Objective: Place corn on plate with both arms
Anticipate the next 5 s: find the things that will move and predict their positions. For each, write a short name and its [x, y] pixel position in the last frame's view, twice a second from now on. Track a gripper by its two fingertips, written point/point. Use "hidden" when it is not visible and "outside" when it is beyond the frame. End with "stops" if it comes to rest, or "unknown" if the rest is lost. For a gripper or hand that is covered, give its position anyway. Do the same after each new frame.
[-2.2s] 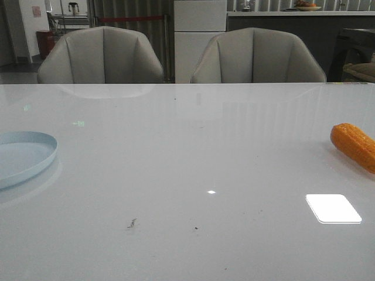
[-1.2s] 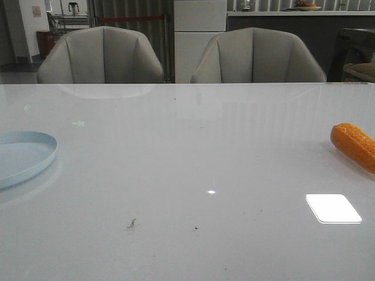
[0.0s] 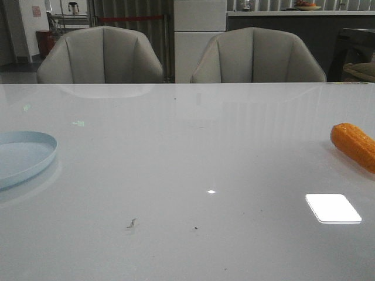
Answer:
light blue plate: [1, 160] [1, 160] [1, 160] [1, 160] [1, 160] [1, 160] [1, 160] [7, 154] [34, 126] [76, 102] [162, 110]
robot's left gripper: outside outside outside outside outside outside outside outside outside [22, 102]/[29, 99] [124, 94]/[130, 92]

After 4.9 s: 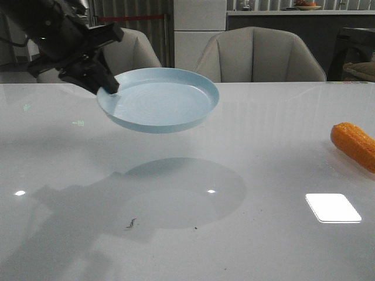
light blue plate: [158, 100] [178, 145] [180, 157] stops
orange corn cob: [358, 148] [358, 148] [358, 148] [358, 148] [358, 148] [358, 148] [358, 148] [361, 148] [360, 147] [349, 145] [276, 117]
robot's left gripper: [110, 98]/[116, 96] [130, 134]/[139, 132] [124, 161]/[146, 154] [98, 98]/[122, 91] outside outside outside outside outside outside outside
robot's right gripper: outside outside outside outside outside outside [354, 132]/outside [351, 154]/outside [351, 155]/outside [343, 151]/[373, 156] [267, 124]/[291, 131]

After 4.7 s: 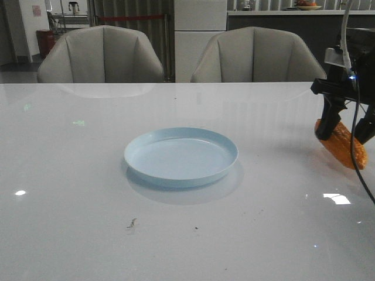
orange corn cob: [341, 143] [234, 99] [181, 119] [176, 148] [175, 152] stops
robot's right gripper: [326, 145]/[354, 153] [218, 93]/[241, 99] [154, 119]/[178, 123] [161, 151]/[192, 152] [169, 108]/[199, 112] outside outside outside outside stops

